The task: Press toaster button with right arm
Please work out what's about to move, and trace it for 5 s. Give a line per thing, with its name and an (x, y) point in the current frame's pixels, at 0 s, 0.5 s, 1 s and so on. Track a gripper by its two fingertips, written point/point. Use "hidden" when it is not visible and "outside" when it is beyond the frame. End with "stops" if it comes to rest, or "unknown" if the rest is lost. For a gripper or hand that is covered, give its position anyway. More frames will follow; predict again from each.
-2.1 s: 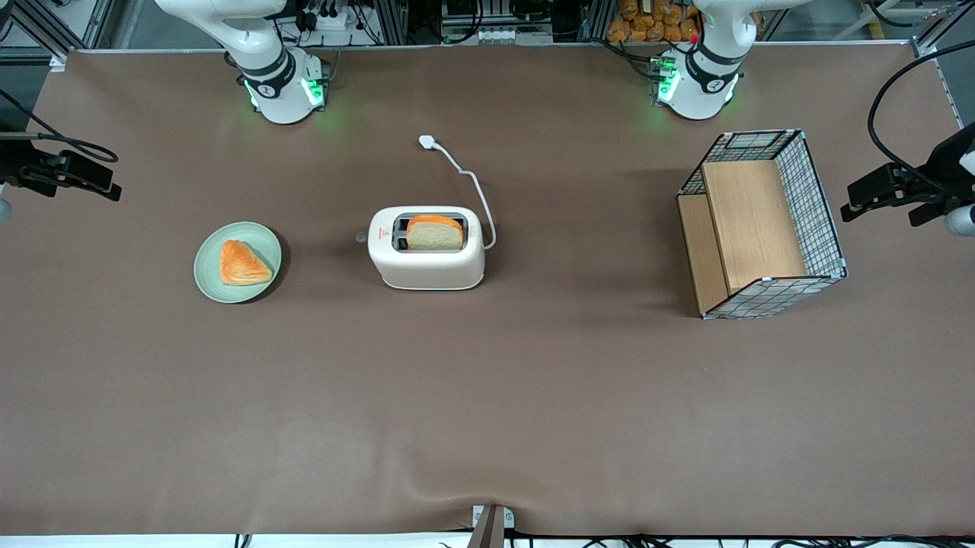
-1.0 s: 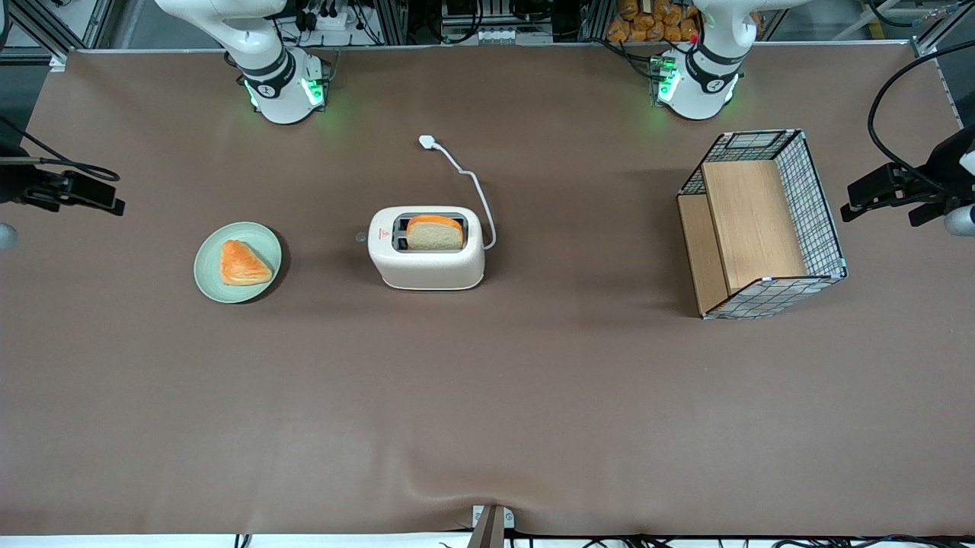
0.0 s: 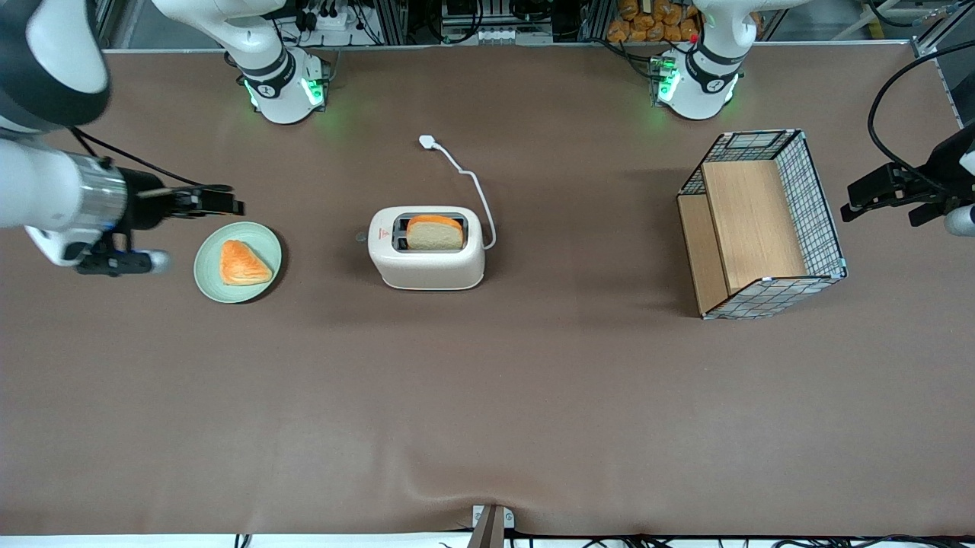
gripper: (195, 212)/(241, 208) (300, 221)/(320, 218) (329, 227)/(330, 227) (341, 234)/(341, 234) (357, 231)/(357, 231) (354, 233)/(355, 233) (357, 232)/(357, 232) (358, 232)/(359, 232) (362, 233)/(362, 232) stops

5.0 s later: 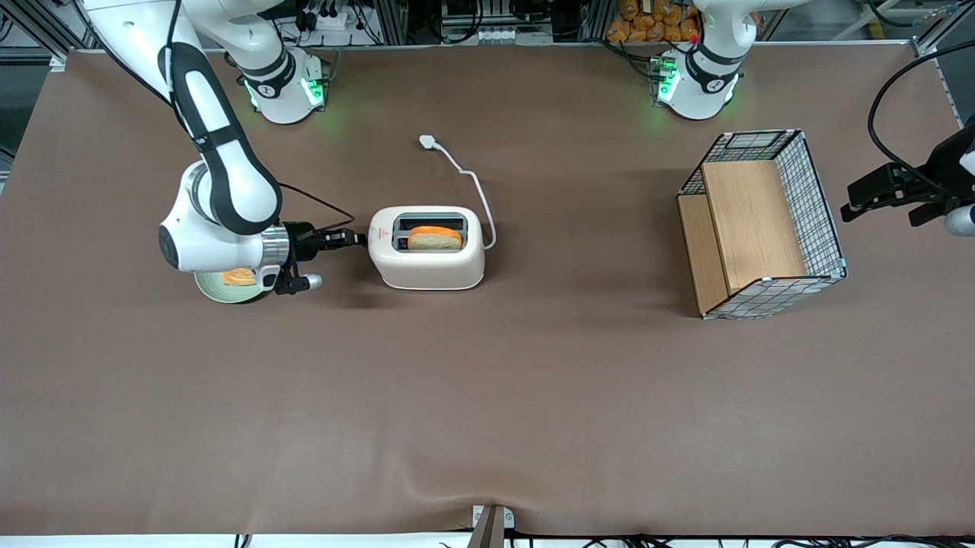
gripper: (366, 238)/(366, 238) (366, 239)/(367, 239) (368, 242)/(368, 242) (367, 242)/(368, 242) (368, 242)/(368, 242) (368, 242)/(369, 242) (366, 239)/(368, 238) (327, 250)/(349, 242) (265, 277)/(299, 261) (168, 282)/(213, 266) (104, 243)/(156, 236)

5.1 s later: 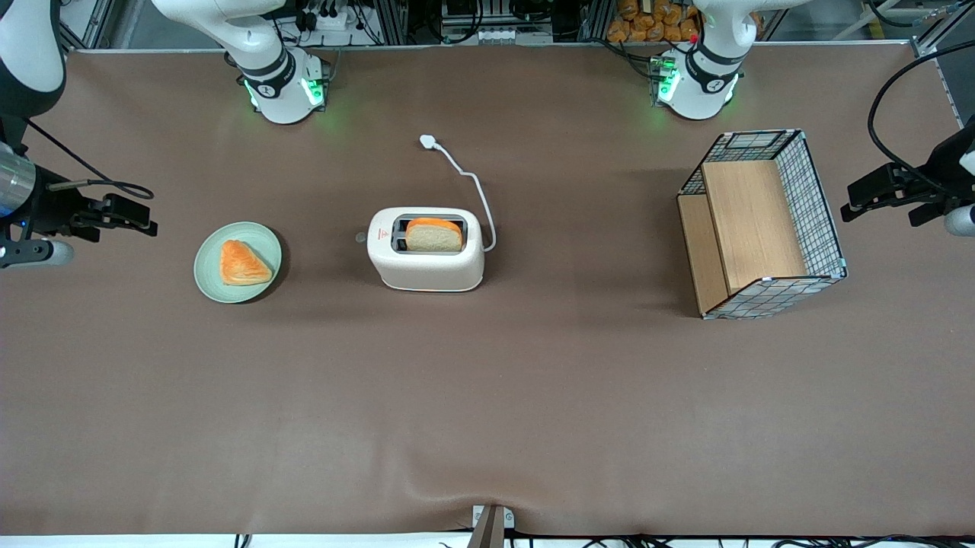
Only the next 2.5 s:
gripper: (102, 238)/(155, 232) (94, 211)/(150, 210) (63, 195)/(121, 196) (61, 190)/(120, 191) (52, 187)/(111, 189) (47, 182)/(107, 184)

